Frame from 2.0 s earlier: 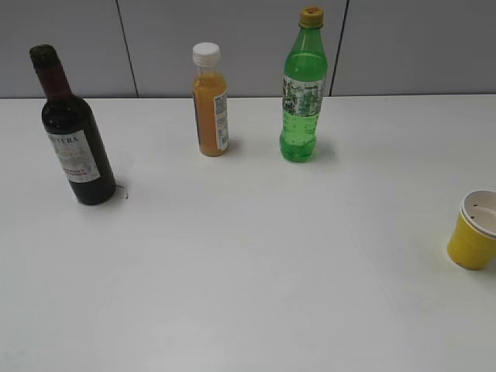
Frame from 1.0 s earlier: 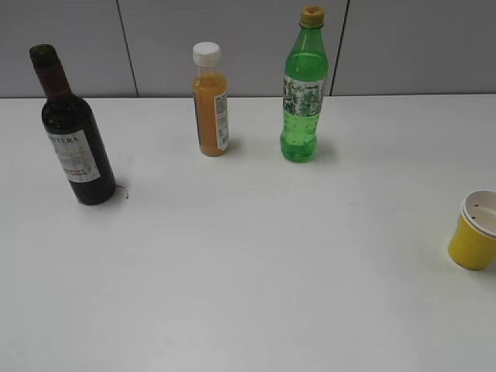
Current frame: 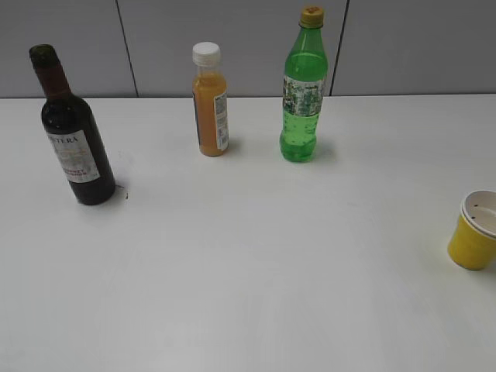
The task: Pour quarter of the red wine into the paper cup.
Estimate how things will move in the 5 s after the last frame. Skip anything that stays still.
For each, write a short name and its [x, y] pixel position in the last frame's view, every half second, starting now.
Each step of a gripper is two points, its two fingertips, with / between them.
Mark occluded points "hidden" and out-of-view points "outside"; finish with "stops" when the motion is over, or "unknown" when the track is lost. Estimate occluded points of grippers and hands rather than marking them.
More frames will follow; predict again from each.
robot's right gripper: outside outside [483, 240]/outside [475, 253]/outside [467, 249]/outside [454, 254]/outside [446, 254]/outside [439, 245]/[488, 248] [439, 242]/[483, 244] [442, 241]/[478, 242] [442, 240]/[477, 242]

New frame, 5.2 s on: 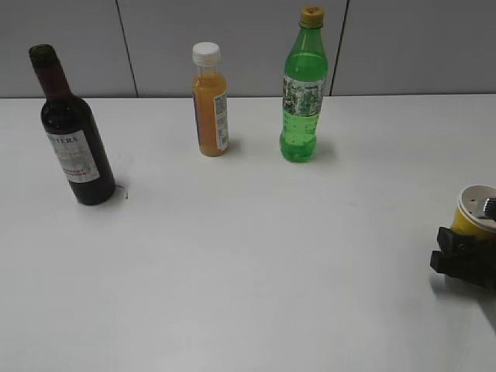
yellow paper cup: [474, 223] [468, 225] [412, 209] [332, 159] [257, 174] [220, 189] [219, 197] [220, 196] stops
robot's right gripper: [442, 241]/[477, 242] [434, 241]/[468, 241] [372, 232]/[398, 220] [294, 192]/[308, 170] [215, 219]/[221, 193] [201, 229]/[207, 206] [200, 237]/[208, 207] [223, 232]/[232, 198] [280, 208]/[291, 174] [363, 126]/[397, 108] [456, 102]/outside

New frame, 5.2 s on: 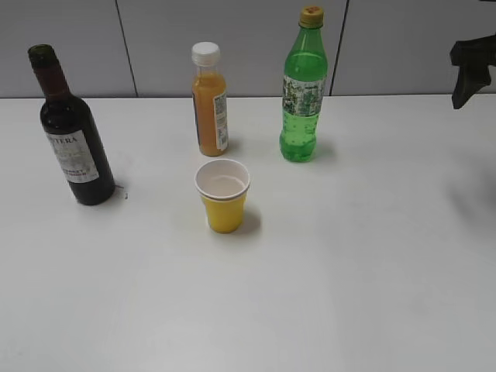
robot's left gripper: outside outside outside outside outside outside outside outside outside outside outside/[19, 135]
robot's right gripper: [463, 99]/outside outside outside outside outside stops

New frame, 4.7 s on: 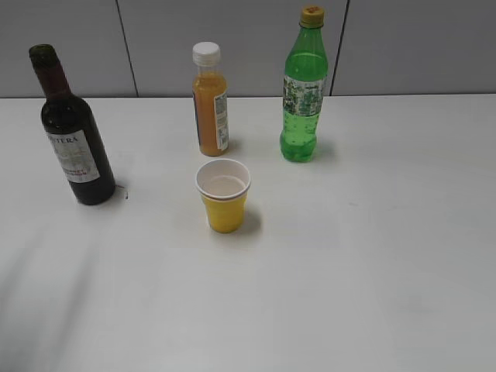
red wine bottle: [74, 132] [74, 132] [74, 132] [74, 132] [74, 132] [73, 130] [70, 130] [66, 129] [67, 126] [71, 120] [86, 113]
robot's left gripper: outside [3, 151]/[52, 160] [31, 185]/[80, 190] [50, 157]/[97, 164] [65, 152]/[109, 158] [72, 152]/[114, 157] [64, 152]/[107, 157] [62, 143]/[105, 147] [68, 139]/[103, 143] [66, 140]/[102, 147] [94, 114]/[131, 133]

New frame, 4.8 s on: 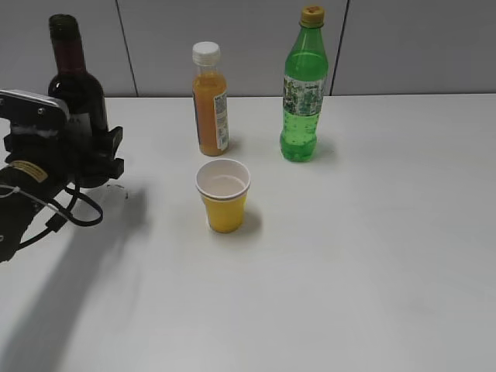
red wine bottle: [78, 109] [98, 119] [108, 128] [110, 134] [113, 137] [116, 140] [117, 142] [118, 143] [118, 144] [118, 145] [129, 140]
robot's left gripper: [78, 119]/[115, 132] [99, 121]/[134, 144] [82, 124]/[115, 151] [73, 125]/[100, 157] [89, 120]/[108, 155] [93, 114]/[107, 150] [94, 114]/[105, 150] [95, 114]/[103, 150] [96, 114]/[103, 150] [97, 114]/[103, 150] [103, 112]/[113, 149]

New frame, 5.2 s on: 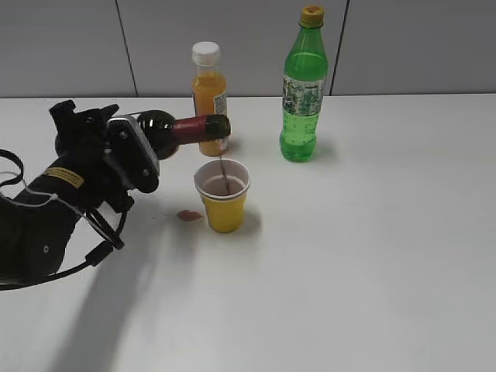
red wine bottle: [135, 138] [115, 113] [73, 95] [76, 91] [96, 111] [103, 123] [104, 126] [106, 129] stops
robot's left gripper: [113, 111]/[129, 147] [104, 117]/[140, 140] [71, 111]/[108, 117] [82, 107]/[114, 116] [107, 124]/[136, 136] [112, 134]/[141, 146] [106, 117]/[143, 133] [79, 129]/[121, 148] [30, 149]/[76, 168] outside outside

